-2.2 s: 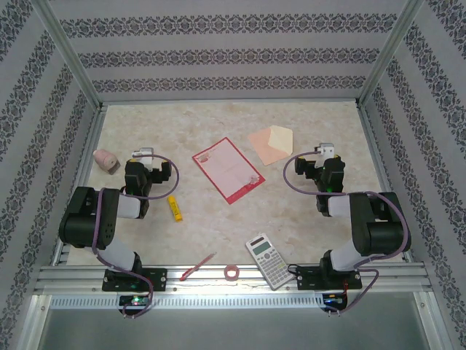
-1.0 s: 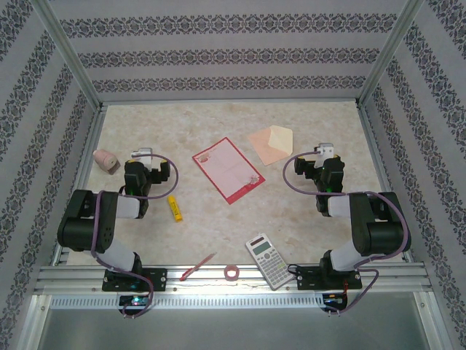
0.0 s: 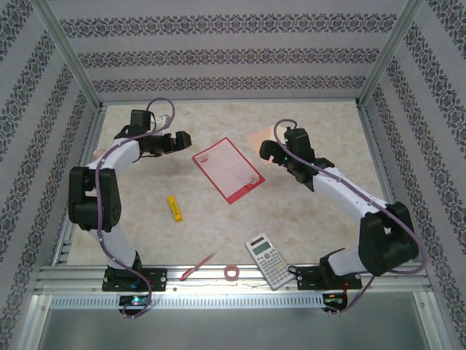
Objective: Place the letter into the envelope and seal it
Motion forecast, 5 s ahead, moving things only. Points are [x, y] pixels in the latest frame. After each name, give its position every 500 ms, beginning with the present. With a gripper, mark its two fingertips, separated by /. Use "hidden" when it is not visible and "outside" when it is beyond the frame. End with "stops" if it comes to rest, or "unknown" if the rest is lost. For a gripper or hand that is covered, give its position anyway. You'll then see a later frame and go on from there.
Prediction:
red-bordered letter paper: [229, 170] [229, 170] [229, 170] [229, 170] [229, 170] [231, 170] [234, 171] [232, 162] [221, 136] [214, 111] [217, 110]
robot's left gripper: [172, 148]/[190, 143] [181, 154]/[198, 149] [187, 157]/[203, 153] [189, 154]/[205, 150] [194, 155]/[209, 152] [198, 156]/[208, 154] [202, 156]/[205, 155] [203, 153]/[204, 153] [202, 116]/[202, 116] [201, 90]/[201, 90] [202, 89]/[202, 89]
robot's right gripper: [267, 147]/[289, 154] [255, 152]/[275, 161] [250, 154]/[268, 164] [250, 155]/[268, 165] [250, 156]/[268, 167] [250, 158]/[268, 168] [250, 159]/[269, 169] [253, 159]/[272, 169] [258, 149]/[277, 158] [252, 154]/[270, 164] [247, 158]/[265, 168]

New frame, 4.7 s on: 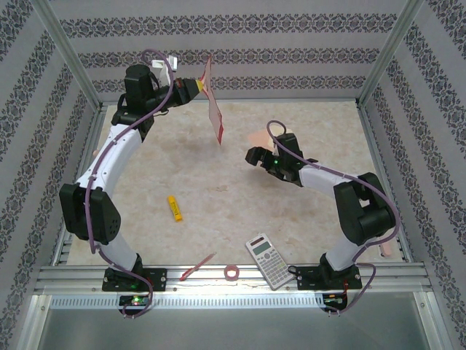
red-bordered letter paper: [213, 102] [219, 114] [216, 148] [226, 161] [229, 189] [232, 186] [246, 186] [252, 190] stops
robot's left gripper: [201, 85]/[201, 85] [203, 99]/[204, 99] [205, 131]/[206, 131] [207, 146]/[207, 146] [199, 174]/[200, 174] [204, 173]/[204, 173] [220, 172]/[220, 172] [228, 174]/[228, 175] [230, 169]/[230, 170] stops
robot's right gripper: [249, 157]/[267, 167] [249, 160]/[267, 170] [254, 157]/[274, 166] [253, 155]/[273, 164] [252, 156]/[272, 164] [248, 148]/[267, 160] [242, 138]/[260, 153] [243, 153]/[259, 165] [243, 154]/[257, 164] [248, 160]/[259, 168] [248, 154]/[260, 163]

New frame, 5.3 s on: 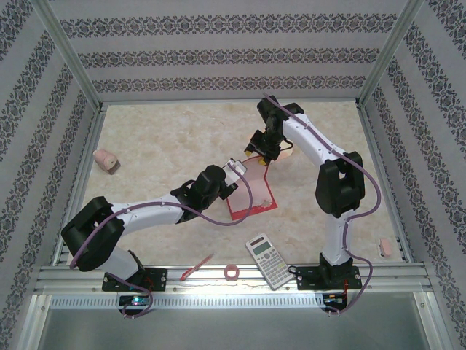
red-bordered letter paper: [250, 187] [256, 185] [261, 183] [261, 184] [256, 179] [243, 161] [232, 151] [228, 149] [227, 145] [227, 141] [224, 140]
robot's left gripper: [231, 170]/[232, 170] [228, 167]/[233, 172] [194, 150]/[219, 160] [207, 149]/[228, 158] [213, 153]/[230, 159] [211, 153]/[224, 155] [214, 145]/[222, 145] [220, 140]/[222, 138] [218, 145]/[222, 143] [218, 144]/[221, 143] [218, 139]/[220, 138]
robot's right gripper: [249, 156]/[258, 163] [254, 159]/[255, 159] [258, 157]/[258, 157] [269, 172]/[269, 173] [262, 169]/[262, 169] [252, 148]/[252, 148] [239, 141]/[239, 141] [236, 138]/[236, 138] [234, 135]/[234, 135] stops

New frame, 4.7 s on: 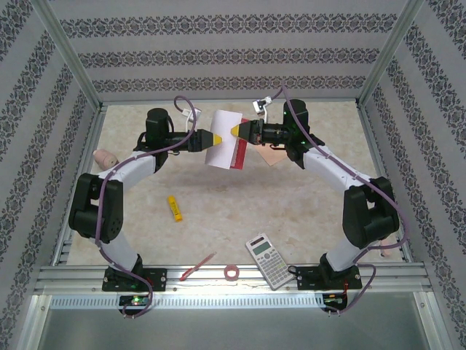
red-bordered letter paper: [226, 140] [223, 141] [220, 141] [219, 141] [220, 141] [220, 141] [219, 142] [215, 142] [213, 135] [215, 131] [216, 132]
robot's left gripper: [218, 142]/[221, 140] [218, 140]/[219, 140] [215, 142]/[217, 142] [214, 143]/[215, 143] [214, 142]/[215, 142] [214, 142]/[214, 142] [214, 142]/[214, 142] [210, 141]/[210, 141] [207, 135]/[207, 135] [209, 130]/[209, 130] [210, 133]/[211, 133]
robot's right gripper: [232, 132]/[232, 132] [232, 135]/[232, 135] [234, 136]/[234, 136] [234, 137]/[234, 137] [236, 136]/[236, 136] [237, 135]/[237, 136] [241, 133]/[247, 136] [241, 136]/[253, 141] [240, 143]/[250, 147] [232, 143]/[239, 146] [230, 136]/[234, 139]

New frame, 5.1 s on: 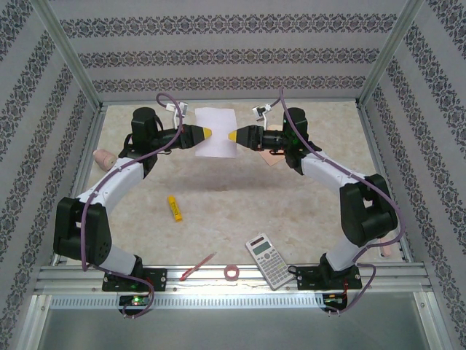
red-bordered letter paper: [216, 133] [216, 133] [216, 132] [214, 130] [211, 126] [208, 122] [208, 121] [208, 122] [209, 122] [219, 121] [234, 135]
robot's left gripper: [211, 132]/[211, 132] [211, 132]/[211, 132] [211, 132]/[211, 132] [207, 126]/[207, 126] [201, 123]/[201, 123] [204, 120]/[204, 120] [205, 124]/[205, 124] [204, 125]/[204, 125] [203, 124]/[204, 124] [199, 131]/[209, 127] [176, 118]/[196, 121]
robot's right gripper: [230, 136]/[234, 139] [230, 136]/[232, 138] [230, 136]/[232, 138] [232, 137]/[236, 143] [220, 140]/[224, 148] [216, 135]/[219, 144] [215, 127]/[216, 135] [217, 127]/[217, 130] [217, 128]/[217, 128] [222, 124]/[222, 124] [239, 132]/[239, 132]

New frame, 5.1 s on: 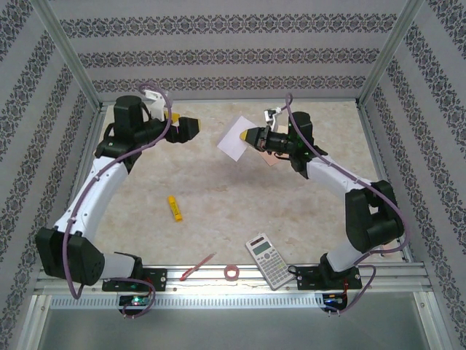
red-bordered letter paper: [237, 139] [233, 142] [231, 142] [225, 143] stops
robot's left gripper: [179, 117]/[199, 122] [195, 137]/[209, 144] [202, 140]/[214, 148] [211, 143]/[223, 150] [217, 145]/[227, 152] [219, 149]/[225, 153] [220, 148]/[224, 152] [221, 149]/[223, 150] stops
robot's right gripper: [240, 136]/[240, 136] [239, 143]/[239, 143] [235, 141]/[235, 141] [227, 142]/[227, 142] [225, 141]/[225, 141] [225, 141]/[225, 141] [226, 142]/[226, 142] [227, 142]/[227, 142] [228, 140]/[230, 140] [239, 131]/[248, 132] [246, 129]/[255, 132]

